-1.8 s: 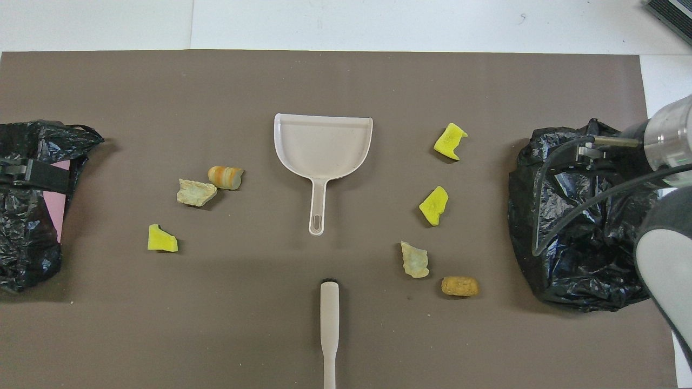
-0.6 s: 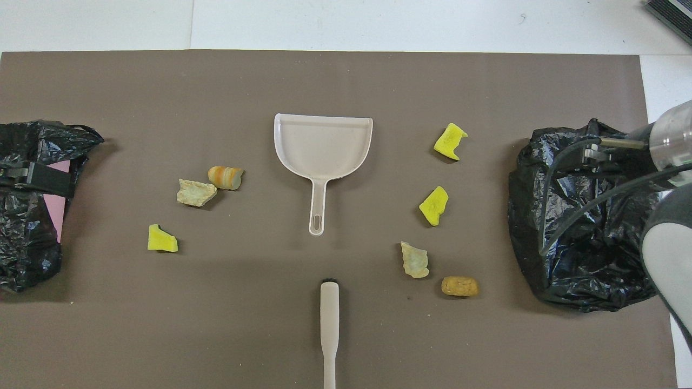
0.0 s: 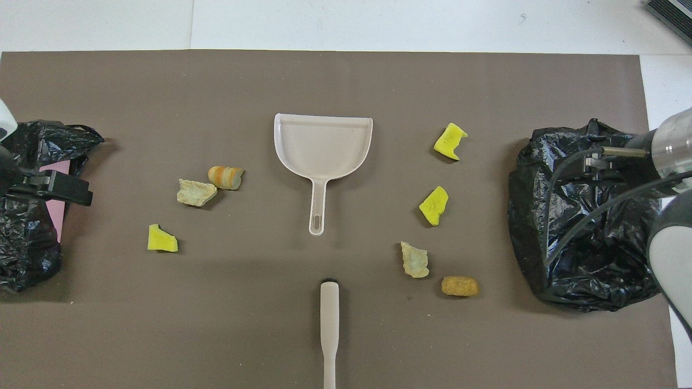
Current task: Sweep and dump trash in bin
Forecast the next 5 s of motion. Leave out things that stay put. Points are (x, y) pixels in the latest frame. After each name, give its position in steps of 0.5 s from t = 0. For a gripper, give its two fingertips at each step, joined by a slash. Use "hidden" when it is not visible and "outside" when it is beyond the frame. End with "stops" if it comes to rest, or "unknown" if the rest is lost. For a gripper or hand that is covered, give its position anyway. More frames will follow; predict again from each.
beige hand brush: (330, 344) (330, 344) (330, 344) (330, 344) (330, 344) (322, 339) (278, 312) (185, 279) (136, 264) (153, 246) (167, 226)
yellow sponge wedge: (161, 239) (161, 239) (161, 239) (161, 239) (161, 239) (161, 239) (161, 239) (161, 239) (163, 237) (177, 230) (194, 223)
robot's left gripper: (143, 212)/(90, 205) (229, 258)/(184, 246) (309, 312)/(266, 302) (349, 367)/(308, 359) (338, 370)/(318, 367) (315, 355)/(303, 355) (245, 302)/(233, 305) (178, 278)/(167, 283) (146, 289)/(135, 295) (165, 257)/(154, 260) (166, 240)/(155, 241)
robot's right gripper: (618, 185)/(558, 182) (625, 185)/(565, 181) (621, 184)/(562, 181) (562, 164)/(507, 163) (428, 160)/(381, 156) (356, 169)/(313, 165) (330, 188)/(290, 187) (336, 198)/(300, 198) (326, 200)/(312, 200) (328, 191)/(315, 194) (350, 176)/(339, 185)

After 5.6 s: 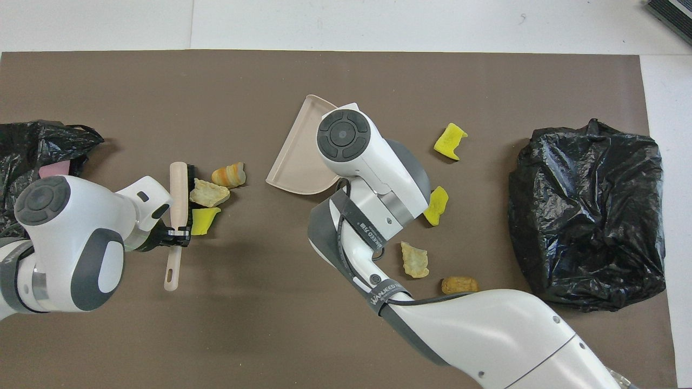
beige dustpan: (317, 153) (316, 160) (318, 174) (319, 176) (320, 177) (320, 177) (321, 177) (321, 177) (333, 165) (378, 149) (439, 143)
beige hand brush: (177, 221) (193, 222) (231, 213) (237, 201) (222, 177) (237, 178) (269, 193) (285, 198) (245, 196) (259, 246) (283, 303)
orange striped bread piece: (228, 175) (235, 171) (252, 159) (259, 155) (264, 154) (268, 153) (291, 162) (311, 170) (320, 157) (364, 142) (423, 137)
pale bread chunk: (209, 193) (223, 194) (258, 187) (276, 186) (292, 185) (297, 185) (317, 189) (329, 192) (338, 179) (385, 165) (447, 162)
yellow sponge wedge: (203, 220) (220, 220) (257, 213) (275, 212) (291, 213) (296, 213) (302, 211) (308, 211) (314, 199) (357, 187) (417, 186)
robot's left gripper: (186, 242)/(175, 242) (211, 240)/(200, 241) (259, 229)/(249, 231) (277, 206)/(267, 208) (233, 184)/(223, 188) (243, 198)/(233, 200) (274, 213)/(264, 212) (288, 214)/(278, 214) (251, 212)/(240, 213) (275, 272)/(263, 274) (303, 340)/(292, 341)
robot's right gripper: (369, 165)/(364, 177) (368, 167)/(366, 180) (370, 169)/(370, 182) (371, 168)/(371, 181) (371, 168)/(371, 181) (371, 168)/(372, 181) (372, 168)/(373, 182) (372, 168)/(373, 181) (382, 159)/(382, 173) (451, 134)/(451, 149) (555, 138)/(554, 154)

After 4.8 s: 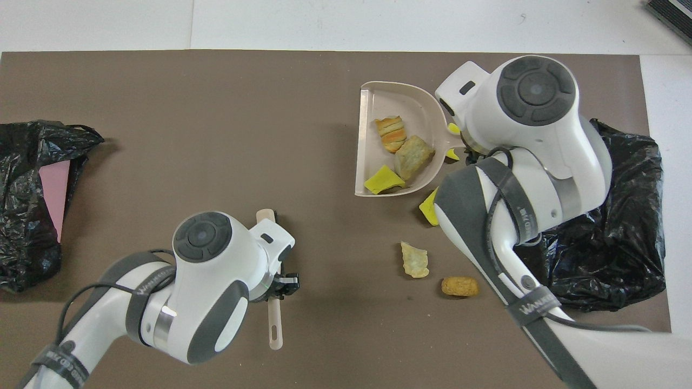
beige dustpan: (404, 140) (540, 165) (594, 201) (632, 227) (638, 230) (655, 235) (654, 218) (599, 171) (493, 126) (394, 105) (349, 121)
beige hand brush: (271, 277) (296, 322) stops
orange striped bread piece: (390, 133) (515, 160) (566, 193) (601, 217) (587, 219) (558, 225) stops
pale bread chunk: (413, 158) (545, 186) (600, 216) (637, 238) (619, 238) (583, 234) (583, 234) hidden hidden (583, 234) (583, 234)
yellow sponge wedge: (383, 180) (516, 212) (576, 244) (615, 268) (599, 267) (580, 266) stops
robot's left gripper: (288, 317)/(277, 319) (309, 343)/(295, 345) (305, 284)/(264, 293) (251, 199)/(210, 206) (175, 170)/(128, 173) (126, 169)/(71, 169) (124, 168)/(69, 167) (105, 164)/(48, 164) stops
robot's right gripper: (501, 135)/(500, 151) (624, 158)/(625, 175) outside outside outside outside outside (677, 153)/(673, 172) (547, 143)/(534, 157) (426, 152)/(412, 158) (347, 176)/(334, 178)

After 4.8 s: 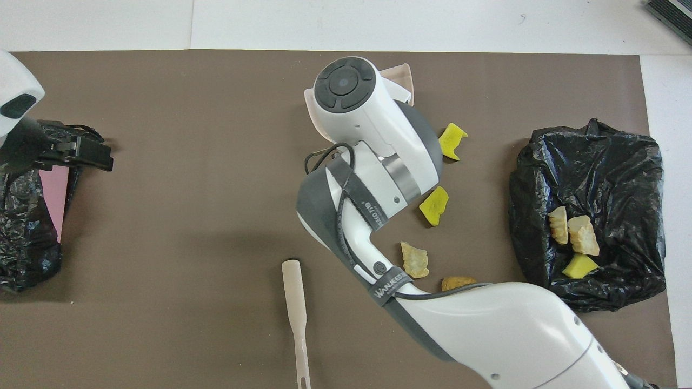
beige dustpan: (364, 112) (330, 133) (314, 140) (310, 148) stops
robot's left gripper: (106, 164)/(49, 164) (106, 164)/(49, 164) (107, 164)/(49, 164) (107, 163)/(49, 163) (107, 162)/(49, 162) (117, 153)/(61, 153) (173, 148)/(123, 144) (251, 151)/(206, 148) (307, 169)/(265, 167) (326, 192)/(289, 192) (314, 194)/(301, 195)
robot's right gripper: (378, 165)/(364, 168) (330, 182)/(316, 183) (321, 191)/(307, 192) (319, 193)/(306, 194) (321, 189)/(303, 190) (329, 185)/(290, 187) (328, 251)/(280, 258) (320, 322)/(274, 331) (318, 357)/(275, 366) (322, 368)/(287, 375) (311, 369)/(300, 372)

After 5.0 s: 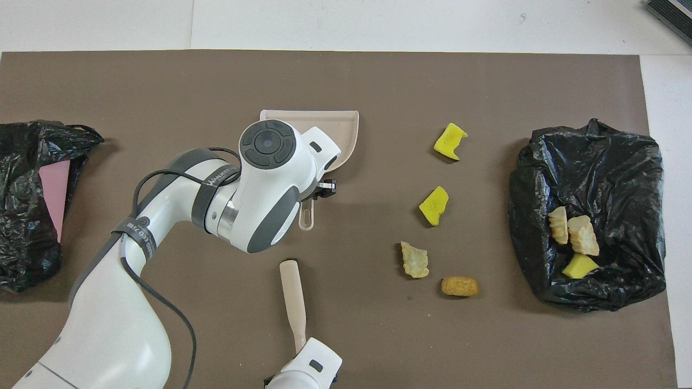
beige dustpan: (309, 150) (301, 142) (239, 131) (231, 170) (258, 211) (298, 240) (313, 251) (320, 253) (320, 251) (317, 249) (311, 242)
beige hand brush: (296, 322) (295, 321) (316, 291) (345, 286) (390, 283) (456, 286) (474, 300) (460, 308) (446, 286) (418, 271) (363, 260)
yellow sponge piece: (434, 205) (434, 205) (434, 205) (434, 205) (434, 205) (434, 205) (434, 205) (434, 205) (434, 205) (420, 201) (384, 189)
pale ridged bread piece: (414, 259) (414, 259) (414, 259) (414, 259) (414, 259) (414, 259) (414, 259) (414, 259) (412, 259) (392, 259) (348, 261)
golden brown nugget: (460, 286) (460, 286) (460, 286) (460, 286) (460, 286) (460, 286) (459, 286) (458, 284) (445, 267) (416, 246) (359, 215)
robot's left gripper: (314, 195)/(301, 195) (269, 176)/(256, 174) (191, 178)/(179, 170) (167, 199)/(161, 187) (193, 229)/(191, 215) (236, 250)/(235, 236) (257, 263)/(256, 249) (262, 265)/(261, 251) (262, 263)/(261, 249) (260, 261)/(259, 247) (256, 257)/(254, 244)
robot's right gripper: (311, 369)/(300, 372) (307, 362)/(295, 364) (324, 334)/(311, 335) (346, 334)/(333, 333) (382, 329)/(370, 324) (440, 330)/(429, 322) (451, 349)/(441, 340) (436, 350)/(427, 341) (419, 318)/(410, 310) (390, 295)/(380, 289) (351, 309)/(339, 305)

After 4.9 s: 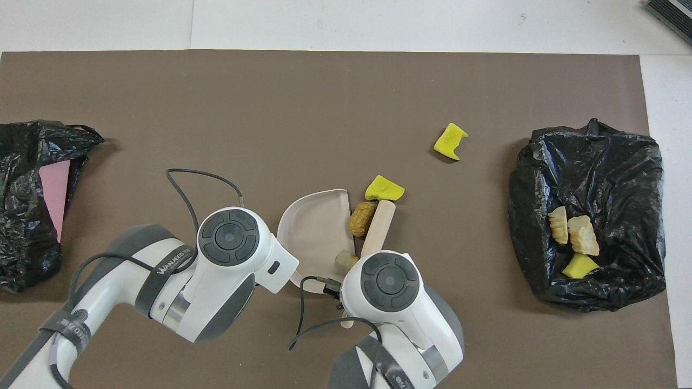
beige dustpan: (313, 244) (302, 228) (302, 227) (300, 225) (300, 223) (302, 223) (302, 224) (302, 224) (300, 222) (294, 220) (293, 219)
beige hand brush: (368, 259) (340, 264) (339, 259) (410, 205) (471, 158) (476, 151) (421, 179) (365, 211) (350, 221) (336, 232) (314, 253)
notched yellow sponge piece: (450, 140) (450, 140) (450, 140) (450, 140) (450, 140) (443, 144) (401, 169) (349, 199) (332, 206) (323, 210) (311, 226)
yellow sponge piece: (384, 189) (383, 190) (383, 190) (383, 190) (383, 190) (383, 190) (374, 199) (342, 222) (321, 227) (304, 227) (293, 228)
pale ridged bread piece: (350, 263) (336, 255) (336, 254) (336, 253) (337, 251) (340, 250) (341, 250) (336, 252) (326, 256) (317, 256) hidden
golden brown nugget: (362, 218) (344, 197) (343, 193) (339, 192) (337, 191) (338, 189) (337, 190) (328, 191) (312, 194) (299, 193) (299, 191)
robot's left gripper: (256, 258)/(255, 244) (249, 247)/(246, 234) (244, 244)/(241, 231) (242, 245)/(240, 232) (246, 247)/(242, 234) (248, 250)/(243, 237) (250, 252)/(246, 239) (250, 252)/(246, 239) (248, 249)/(245, 236) (234, 240)/(231, 227) (234, 237)/(232, 223)
robot's right gripper: (356, 306)/(345, 302) (339, 313)/(326, 311) (369, 280)/(356, 281) (450, 220)/(438, 224) (507, 180)/(495, 184) (495, 182)/(484, 186) (426, 215)/(416, 219) (376, 254)/(365, 259) (367, 265)/(355, 270) (356, 282)/(343, 284) (328, 301)/(315, 303)

